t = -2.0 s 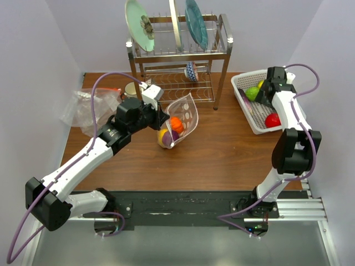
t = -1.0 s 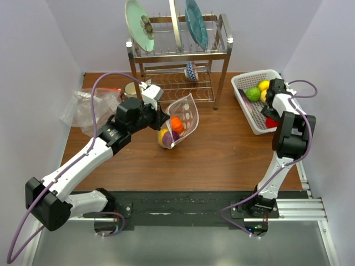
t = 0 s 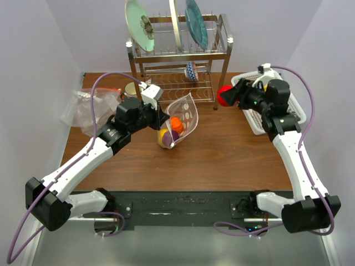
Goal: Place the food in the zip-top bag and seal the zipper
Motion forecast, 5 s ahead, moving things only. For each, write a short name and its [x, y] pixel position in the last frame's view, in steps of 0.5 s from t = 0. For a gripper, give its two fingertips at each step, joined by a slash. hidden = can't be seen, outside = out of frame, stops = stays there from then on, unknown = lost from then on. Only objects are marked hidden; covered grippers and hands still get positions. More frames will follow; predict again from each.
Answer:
red tomato: [226, 96] [194, 106] [181, 118] [181, 128] stops
long purple eggplant: hidden hidden [245, 100] [245, 100] hidden [245, 100] [245, 100] [245, 100] [248, 99] [254, 96] [250, 85]
robot's right gripper: [223, 94]/[234, 95] [187, 108]/[196, 105] [176, 111]/[186, 107] [175, 108]/[189, 103] [196, 97]/[216, 94] [244, 92]/[267, 96] [254, 94]/[271, 103] [248, 101]/[259, 109] [246, 105]/[255, 111] [250, 102]/[254, 104] [255, 87]/[259, 89]

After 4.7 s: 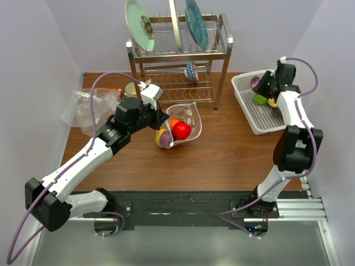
polka-dot zip-top bag: [179, 125] [179, 125] [179, 125] [179, 125] [179, 125] [173, 123] [171, 127] [171, 131] stops
red tomato: [181, 130] [181, 130] [181, 130] [181, 131] [181, 131] [175, 125] [175, 129] [176, 134] stops
long purple eggplant: [257, 85] [244, 84] [221, 91] [201, 107] [188, 120] [172, 114] [167, 121] [164, 127] stops
bumpy green fruit: [260, 97] [256, 97] hidden [253, 96] hidden [253, 96] [253, 96] [253, 96] hidden hidden [252, 96]
purple onion: [168, 139] [168, 139] [168, 139] [168, 139] [168, 139] [165, 138] [164, 141] [163, 143] stops
golden yellow apple: [163, 137] [163, 137] [163, 137] [163, 137] [163, 137] [156, 137] [154, 142] stops
robot's right gripper: [255, 90]/[258, 92] [250, 90]/[254, 92] [230, 100]/[233, 101] [216, 116]/[217, 115] [202, 130]/[204, 130] [183, 120]/[185, 120] [173, 125]/[177, 124] [174, 123]/[185, 122] [222, 95]/[232, 97] [245, 95]/[255, 101] [248, 89]/[263, 96]

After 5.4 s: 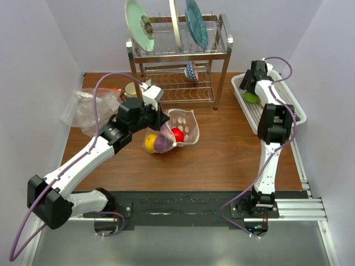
polka-dot zip-top bag: [171, 131] [171, 131] [171, 131] [171, 131] [171, 131] [173, 132] [176, 131] [177, 130] [176, 130] [191, 121] [195, 118]
red tomato: [176, 136] [176, 136] [176, 136] [176, 136] [177, 135] [180, 130] [183, 129] [183, 134] [182, 134] [196, 119] [197, 115]
long purple eggplant: [164, 128] [164, 128] [164, 128] [164, 128] [164, 128] [167, 130] [169, 130] [168, 129] [168, 129] [185, 123] [187, 125]
bumpy green fruit: [251, 96] [253, 99] [232, 101] [209, 106] [186, 119] [177, 123] hidden [178, 118] [177, 118] hidden [179, 117]
purple onion: [162, 144] [162, 144] [162, 144] [162, 144] [163, 144] [170, 144] [173, 144] [170, 144] [169, 144] [191, 133] [194, 133]
golden yellow apple: [153, 143] [153, 143] [153, 143] [153, 143] [153, 143] [160, 147] [164, 147] [161, 144] [159, 144] [192, 133] [199, 136]
robot's right gripper: [246, 89]/[261, 95] [247, 94]/[261, 100] [240, 90]/[253, 95] [200, 107]/[211, 104] [177, 122]/[186, 117] [167, 118]/[178, 113] [172, 116]/[187, 111] [191, 120]/[205, 116] [198, 130]/[205, 129] [201, 125]/[201, 125] [211, 101]/[211, 101]

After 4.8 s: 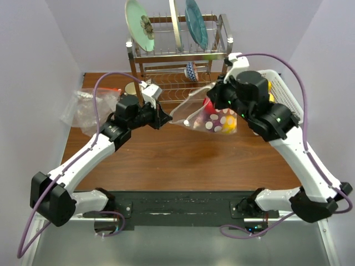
polka-dot zip-top bag: [207, 111] [183, 124] stops
red tomato: [212, 105] [184, 126] [186, 125] stops
long purple eggplant: [204, 117] [172, 132] [175, 133] stops
pale yellow fruit: [267, 100] [267, 100] [267, 100] hidden [267, 100] [267, 100] [264, 101] [240, 99] [217, 98] [195, 105] [182, 114]
purple onion: [215, 124] [175, 142] [181, 141] stops
golden yellow apple: [229, 124] [172, 148] [177, 148] stops
robot's right gripper: [208, 92]/[208, 92] [206, 117]/[206, 117] [201, 116]/[212, 114] [244, 94]/[258, 98] [259, 95]/[277, 102] [259, 95]/[275, 102] [264, 99]/[274, 104] [259, 82]/[269, 88] [218, 95]/[227, 96] [193, 111]/[200, 107] [176, 115]/[189, 108]

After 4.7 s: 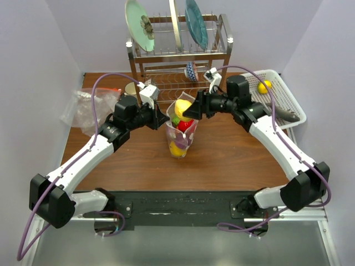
pale yellow fruit: [185, 110] [179, 117] [176, 121] stops
yellow-green citrus fruit: [265, 86] [265, 86] [265, 86] hidden hidden [263, 86] hidden [263, 88] [262, 90] [249, 89] [222, 94]
robot's right gripper: [184, 114]/[192, 110] [181, 112]/[197, 106] [215, 98]/[236, 97] [240, 100]/[261, 104] [255, 98]/[273, 104] [257, 88]/[272, 97] [256, 83]/[269, 93] [260, 79]/[269, 88] [260, 85]/[267, 92] [247, 79]/[254, 85] [221, 83]/[227, 87]

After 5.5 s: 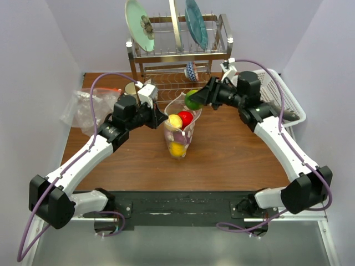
polka-dot zip-top bag: [182, 125] [182, 125] [183, 125] [183, 125] [186, 124] [196, 130] [202, 134] stops
red tomato: [185, 119] [185, 119] [185, 119] [185, 119] [191, 118] [207, 128] [215, 135] stops
long purple eggplant: [175, 135] [175, 135] [175, 135] [175, 135] [178, 136] [187, 142] [192, 145] stops
pale yellow fruit: [174, 122] [173, 122] [172, 122] [172, 122] [177, 121] [191, 125] [197, 128] stops
yellow-green citrus fruit: [194, 100] [189, 119] [190, 124] [190, 124] [192, 127] [199, 131] [202, 133] [201, 133] [201, 133] [203, 134] [204, 135]
purple onion: [181, 138] [181, 138] [181, 138] [181, 138] [185, 140] [193, 146] [197, 149] stops
golden yellow apple: [177, 149] [177, 149] [177, 149] [177, 149] [180, 149] [188, 153] [192, 156] stops
robot's left gripper: [167, 116]/[167, 116] [167, 116]/[167, 116] [167, 116]/[167, 116] [167, 116]/[167, 116] [169, 116]/[169, 116] [174, 116]/[185, 126] [170, 143]/[178, 155] [173, 137]/[180, 144] [177, 134]/[182, 139] [184, 133]/[184, 133] [187, 134]/[187, 134]
robot's right gripper: [191, 97]/[198, 97] [179, 103]/[193, 101] [188, 99]/[203, 98] [196, 104]/[206, 104] [201, 110]/[201, 110] [205, 122]/[205, 122] [205, 124]/[205, 124] [206, 124]/[206, 124] [206, 125]/[206, 125] [207, 125]/[207, 125] [204, 125]/[214, 118]

